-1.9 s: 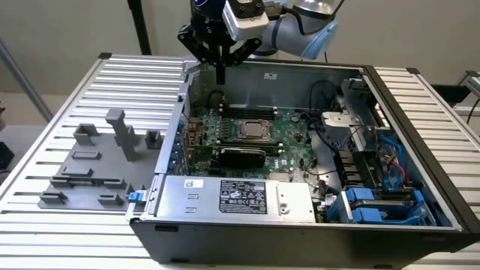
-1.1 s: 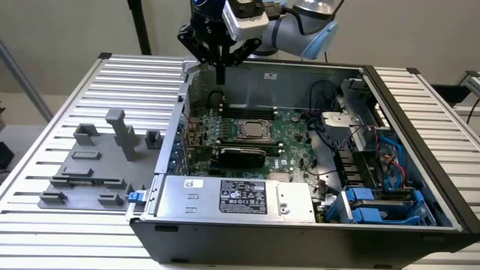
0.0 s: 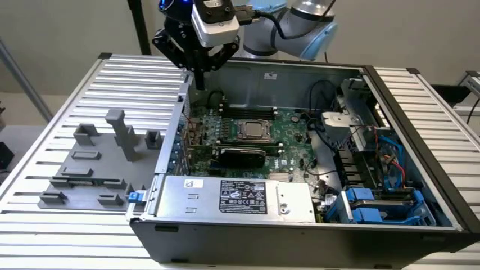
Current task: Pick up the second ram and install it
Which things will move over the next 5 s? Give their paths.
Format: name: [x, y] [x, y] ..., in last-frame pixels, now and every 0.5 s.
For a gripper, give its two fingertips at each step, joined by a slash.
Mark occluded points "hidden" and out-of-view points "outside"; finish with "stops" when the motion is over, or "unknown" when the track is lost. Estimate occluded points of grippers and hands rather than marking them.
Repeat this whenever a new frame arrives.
gripper: [202, 87]/[201, 87] [188, 91]/[188, 91] [174, 94]/[174, 94] [160, 97]/[160, 97] [147, 101]/[146, 101] [134, 104]/[133, 104] [121, 108]/[121, 108] [108, 112]/[108, 112] [96, 115]/[96, 115] [84, 118]/[83, 118] [71, 122]/[71, 122]

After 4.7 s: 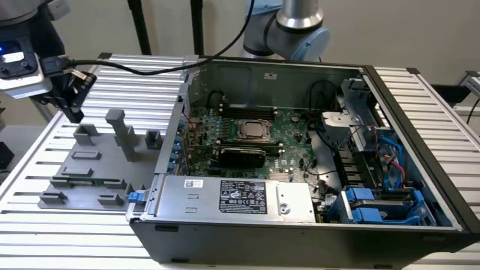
gripper: [79, 120]/[78, 120] [66, 123]/[66, 123] [61, 124]/[60, 124] [61, 124]/[60, 124] [61, 124]/[60, 124] [61, 124]/[61, 124] stops

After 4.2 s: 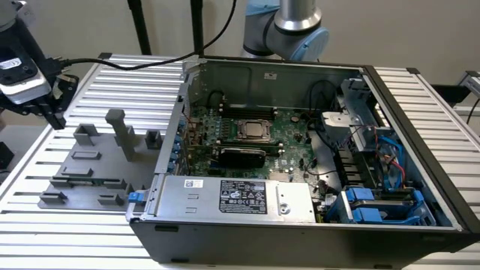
gripper: [61, 126]/[61, 126] [61, 127]/[61, 127] [62, 128]/[61, 128] [62, 129]/[61, 129] [62, 130]/[61, 130] [62, 131]/[61, 131] [62, 132]/[62, 132] [62, 134]/[62, 134] [63, 135]/[63, 135] stops

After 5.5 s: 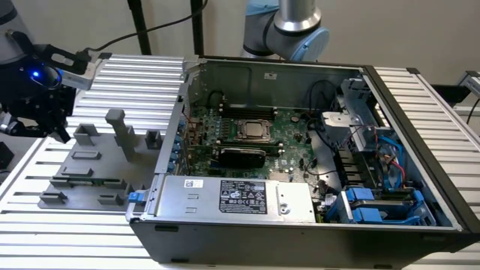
gripper: [64, 140]/[64, 140] [64, 142]/[64, 142] [65, 143]/[65, 143] [65, 145]/[65, 145] [67, 147]/[67, 147] [71, 151]/[71, 151] [75, 154]/[75, 155] [78, 158]/[78, 158] [79, 162]/[79, 162] [80, 166]/[80, 167] [83, 167]/[79, 174]

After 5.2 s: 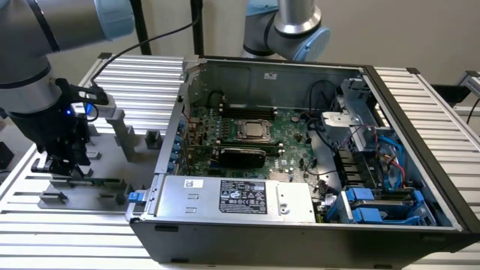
gripper: [84, 166]/[79, 176] [87, 168]/[81, 180] [88, 171]/[83, 182] [90, 173]/[84, 185] [92, 175]/[86, 186] [93, 176]/[88, 187] [93, 177]/[89, 188] [93, 179]/[89, 187] stops

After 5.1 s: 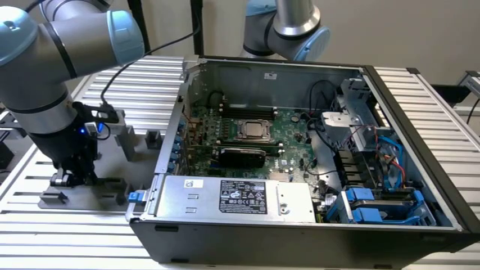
green RAM stick: [88, 181] [88, 181] [88, 181] [88, 181] [87, 180] [84, 175] [81, 170] [77, 163] [72, 156] [67, 148] [62, 140]
gripper: [92, 182]/[91, 184] [92, 182]/[91, 184] [92, 182]/[92, 184] [92, 182]/[91, 184] [91, 180]/[90, 182] [88, 176]/[87, 178] [84, 170]/[83, 172] [79, 163]/[78, 165] [74, 156]/[73, 157] [69, 148]/[68, 149] [66, 139]/[65, 141]

